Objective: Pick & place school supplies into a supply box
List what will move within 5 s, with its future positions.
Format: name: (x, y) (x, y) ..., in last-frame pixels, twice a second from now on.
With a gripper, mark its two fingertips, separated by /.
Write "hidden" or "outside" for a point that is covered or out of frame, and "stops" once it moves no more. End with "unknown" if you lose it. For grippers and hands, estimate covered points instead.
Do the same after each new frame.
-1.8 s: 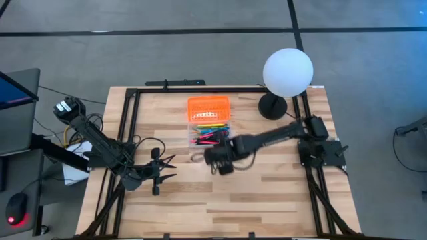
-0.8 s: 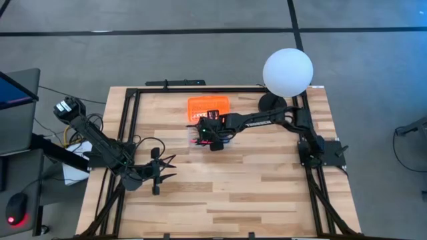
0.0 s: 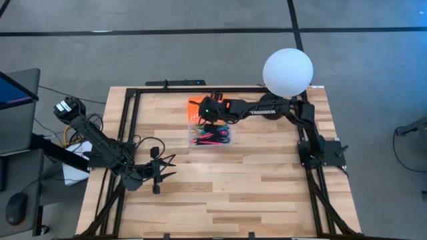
clear supply box with orange lid: (209, 122) (209, 122) (209, 123) (206, 137) (204, 157) (204, 172) (206, 178) stops
black-handled scissors: (216, 137) (216, 137) (216, 138) (217, 151) (218, 171) (222, 185) stops
robot's left gripper: (176, 166)/(177, 172) (176, 166)/(177, 171) (176, 166)/(177, 172) (176, 165)/(177, 171) (174, 159)/(175, 164) (169, 153)/(170, 159) (168, 153)/(169, 158) (171, 153)/(172, 159) (176, 158)/(176, 163) stops
robot's right gripper: (206, 113)/(207, 109) (208, 113)/(208, 113) (209, 120)/(209, 120) (205, 133)/(205, 133) (204, 155)/(204, 155) (205, 172)/(205, 172) (204, 179)/(204, 179) (222, 191)/(222, 191) (236, 200)/(236, 200) (234, 199)/(236, 195) (231, 199)/(235, 189)

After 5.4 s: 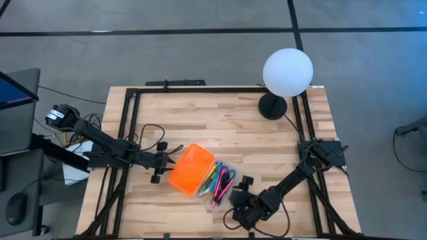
robot's left gripper: (176, 164)/(175, 169) (176, 158)/(175, 163) (184, 160)/(183, 165) (186, 163)/(184, 168) (185, 164)/(184, 169) (182, 170)/(180, 175) (181, 169)/(179, 174) (186, 169)/(184, 175) (193, 170)/(191, 176) (204, 177)/(202, 183) (209, 169)/(207, 175)
robot's right gripper: (230, 194)/(233, 184) (230, 193)/(233, 183) (230, 192)/(233, 182) (231, 190)/(234, 180) (232, 190)/(234, 180) (232, 190)/(234, 180) (232, 190)/(234, 180) (231, 189)/(233, 179) (228, 184)/(229, 175) (226, 182)/(227, 172) (229, 182)/(231, 172)

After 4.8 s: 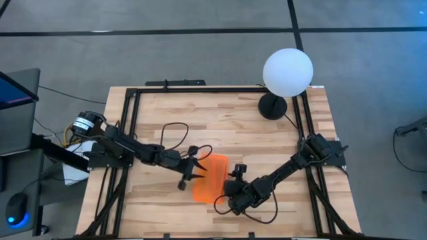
robot's left gripper: (207, 171)/(205, 177) (209, 169)/(208, 175) (216, 175)/(215, 180) (216, 170)/(216, 176) (216, 170)/(216, 175) (215, 169)/(214, 175) (195, 169)/(195, 175) (199, 177)/(199, 183) (195, 171)/(195, 177) (186, 152)/(187, 159) (168, 125)/(170, 131)
robot's right gripper: (227, 183)/(229, 173) (231, 182)/(233, 172) (230, 182)/(233, 172) (239, 179)/(241, 169) (236, 178)/(239, 168) (236, 179)/(239, 169) (235, 185)/(238, 175) (231, 185)/(234, 175) (233, 184)/(235, 174) (240, 167)/(242, 157) (234, 151)/(234, 138)

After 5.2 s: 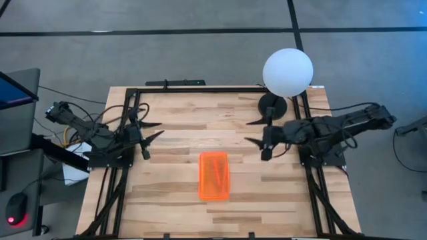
robot's left gripper: (164, 124)/(166, 130) (158, 125)/(160, 131) (157, 128)/(159, 134) (164, 138)/(164, 144) (167, 136)/(167, 142) stops
robot's right gripper: (243, 139)/(244, 126) (262, 131)/(264, 120) (265, 136)/(266, 125) (264, 137)/(265, 126) (263, 137)/(264, 126) (262, 140)/(263, 130) stops

